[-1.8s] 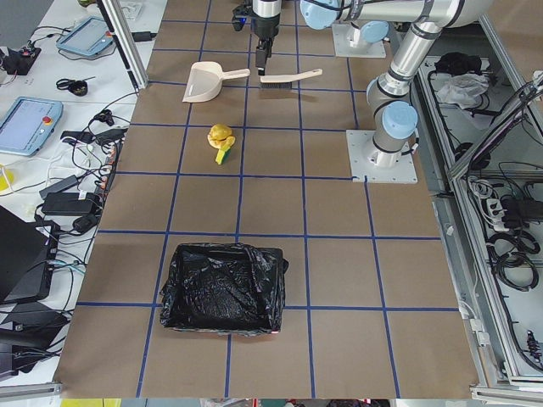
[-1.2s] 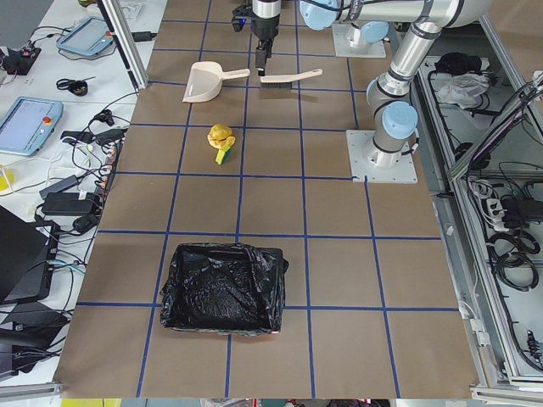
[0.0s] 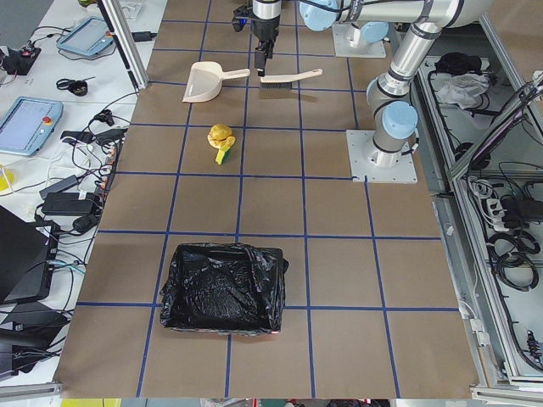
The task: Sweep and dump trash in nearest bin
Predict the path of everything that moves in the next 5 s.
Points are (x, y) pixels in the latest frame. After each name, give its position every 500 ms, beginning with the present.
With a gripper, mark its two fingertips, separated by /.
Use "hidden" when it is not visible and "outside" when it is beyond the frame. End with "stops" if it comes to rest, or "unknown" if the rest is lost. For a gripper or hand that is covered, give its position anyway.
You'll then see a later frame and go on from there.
robot's left gripper: (261, 76)/(268, 60) (261, 77)/(268, 61) (255, 80)/(261, 64) (239, 84)/(247, 68) (220, 79)/(227, 63) (216, 71)/(222, 57) (220, 72)/(225, 58) (228, 76)/(232, 63) (235, 82)/(238, 69) (236, 82)/(238, 73) (236, 79)/(238, 74)
robot's right gripper: outside outside outside (297, 31)/(292, 19) (315, 63)/(309, 50) (314, 79)/(310, 66) (313, 80)/(311, 73) (315, 80)/(314, 76) (313, 79)/(313, 75) (310, 78)/(311, 74) (309, 78)/(311, 74)

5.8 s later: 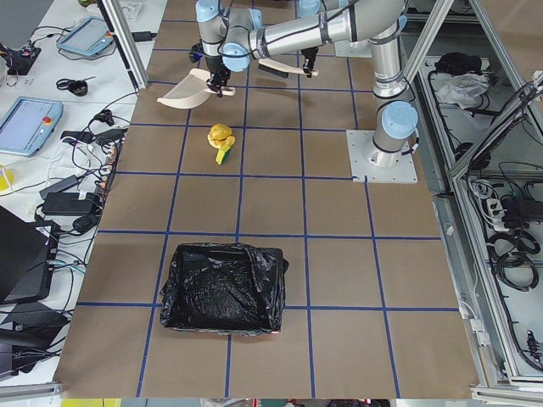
beige dustpan: (192, 91) (187, 107) (197, 126) (209, 145) (217, 154) (221, 158) (227, 175) (224, 184) (221, 193) stops
beige hand brush: (283, 69) (273, 71) (268, 86) (264, 102) (261, 112) (260, 113) (259, 116) (255, 119) (251, 121) (248, 127) (246, 135)
yellow-green sponge: (222, 155) (222, 155) (225, 161) (227, 167) (229, 171) (229, 171) hidden hidden hidden hidden hidden
robot's left gripper: (220, 97)/(224, 92) (214, 120)/(220, 115) (216, 152)/(224, 149) (217, 183)/(226, 182) (217, 176)/(227, 175) (220, 180)/(230, 179) (219, 205)/(229, 205) (216, 231)/(226, 231) (216, 235)/(225, 234) (213, 226)/(222, 225) (214, 224)/(223, 224)
robot's right gripper: (308, 78)/(310, 74) (296, 82)/(298, 78) (286, 104)/(289, 101) (283, 123)/(286, 119) (283, 127)/(286, 122) (283, 127)/(286, 123) (283, 127)/(286, 123) (280, 131)/(283, 126) (275, 135)/(278, 131) (270, 141)/(274, 137) (270, 144)/(274, 140)

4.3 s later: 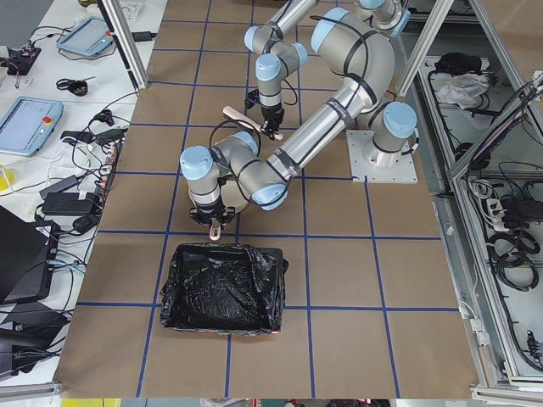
beige dustpan: (219, 198) (220, 196) (220, 195) (221, 193) (221, 192) (221, 190) (221, 190) (221, 190) (221, 190) (214, 192) (207, 194)
beige hand brush: (249, 123) (247, 131) (244, 140) (244, 144) (246, 143) (247, 142) (237, 139) (228, 137) (219, 134) (222, 140) (224, 146)
robot's left gripper: (213, 229)/(223, 229) (214, 225)/(223, 225) (214, 224)/(223, 224) (215, 224)/(224, 224) (216, 221)/(225, 221) (215, 219)/(224, 219) (215, 219)/(224, 219) (215, 219)/(224, 219) (215, 219)/(224, 219) (204, 223)/(213, 223) (196, 224)/(205, 224)
robot's right gripper: (272, 139)/(275, 135) (270, 143)/(273, 139) (272, 148)/(275, 144) (274, 153)/(275, 149) (277, 153)/(276, 150) (277, 147)/(278, 143) (261, 140)/(263, 136) (240, 135)/(243, 132) (246, 144)/(248, 140) (252, 146)/(253, 142) (252, 148)/(251, 144)

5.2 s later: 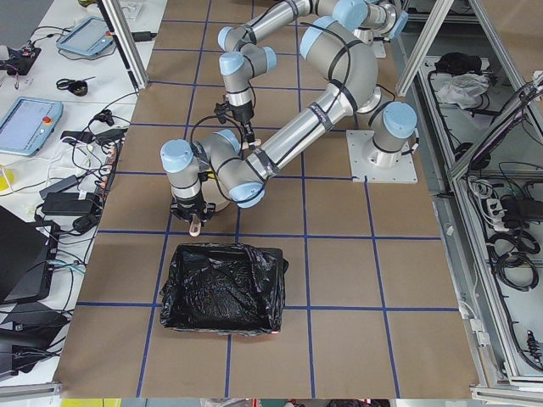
beige hand brush: (226, 148) (229, 158) (232, 156) (224, 147) (218, 142) (219, 143) (218, 146) (216, 151) (213, 156) (216, 163) (224, 170)
yellow-green sponge: (211, 176) (210, 180) (210, 181) (210, 181) (210, 181) (210, 181) (210, 181) (210, 181) (210, 181) (211, 183) (211, 187)
robot's right gripper: (251, 149)/(250, 146) (255, 157)/(253, 154) (260, 161)/(258, 159) (255, 155)/(254, 152) (243, 151)/(247, 148) (239, 154)/(244, 152) (243, 160)/(245, 157) (238, 157)/(240, 155) (237, 158)/(238, 155) (242, 165)/(243, 162) (255, 176)/(255, 174)

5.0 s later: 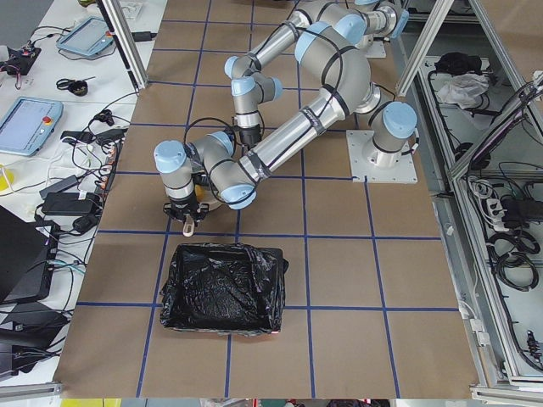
beige dustpan: (196, 194) (196, 194) (196, 193) (196, 193) (196, 193) (196, 193) (196, 193) (196, 192) (199, 191) (206, 197) (214, 215)
beige hand brush: (224, 170) (222, 166) (219, 161) (211, 151) (208, 148) (216, 158) (217, 154) (219, 150) (219, 140) (224, 124) (239, 106)
yellow-green sponge: (211, 187) (211, 187) (211, 187) (211, 187) (211, 187) (211, 187) (211, 189) (211, 192) (213, 192) (221, 199) (231, 217)
pale yellow crescent piece: hidden hidden hidden hidden hidden hidden hidden (203, 181) (206, 181) (213, 188) (222, 206)
robot's left gripper: (187, 224)/(196, 224) (186, 223)/(195, 223) (186, 223)/(195, 224) (187, 223)/(196, 223) (187, 223)/(196, 223) (187, 223)/(196, 223) (187, 223)/(196, 223) (187, 223)/(196, 223) (188, 219)/(198, 219) (198, 225)/(208, 226) (208, 243)/(219, 244)
robot's right gripper: (255, 176)/(254, 174) (260, 173)/(259, 171) (252, 168)/(252, 166) (237, 161)/(238, 158) (232, 157)/(234, 153) (240, 164)/(241, 161) (251, 170)/(251, 167) (253, 167)/(252, 165) (245, 147)/(245, 144) (256, 120)/(256, 116) (272, 92)/(272, 88)

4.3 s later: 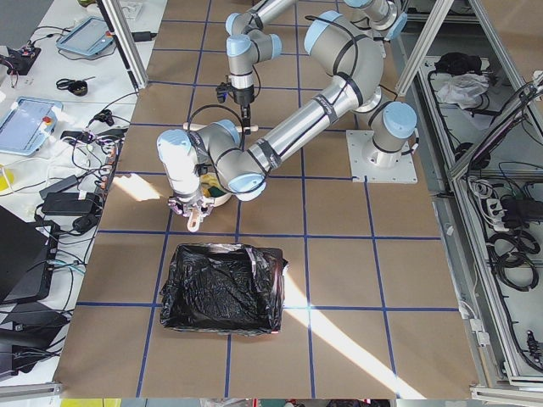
beige dustpan: (203, 190) (211, 207) (219, 224) (227, 241) (217, 261) (207, 282) (196, 302) (191, 285) (186, 265) (181, 245) (178, 204)
beige hand brush: (218, 131) (232, 114) (247, 96) (261, 79) (266, 78) (270, 77) (275, 77) (277, 79) (279, 81) stops
yellow-green sponge: (216, 191) (226, 209) (236, 227) (247, 244) hidden hidden hidden hidden hidden (212, 309) (212, 309)
orange bread piece: (202, 192) hidden hidden hidden hidden hidden (240, 276) (246, 282) (251, 289) (257, 295) (258, 296)
pale yellow crescent piece: (209, 180) (218, 198) (227, 215) (236, 233) hidden hidden hidden hidden hidden (221, 270) (221, 270)
robot's left gripper: (193, 220)/(203, 221) (203, 234)/(214, 234) (211, 256)/(222, 257) (218, 284)/(231, 284) (215, 311)/(228, 311) (201, 335)/(216, 335) (189, 346)/(204, 347) (188, 345)/(204, 347) (186, 326)/(201, 328) (192, 289)/(206, 288) (203, 249)/(215, 246)
robot's right gripper: (249, 132)/(249, 129) (266, 103)/(266, 99) (278, 83)/(279, 79) (289, 80)/(289, 76) (295, 78)/(295, 74) (301, 77)/(301, 72) (303, 77)/(302, 73) (302, 78)/(302, 73) (302, 79)/(301, 72) (301, 79)/(301, 71) (294, 75)/(294, 67)

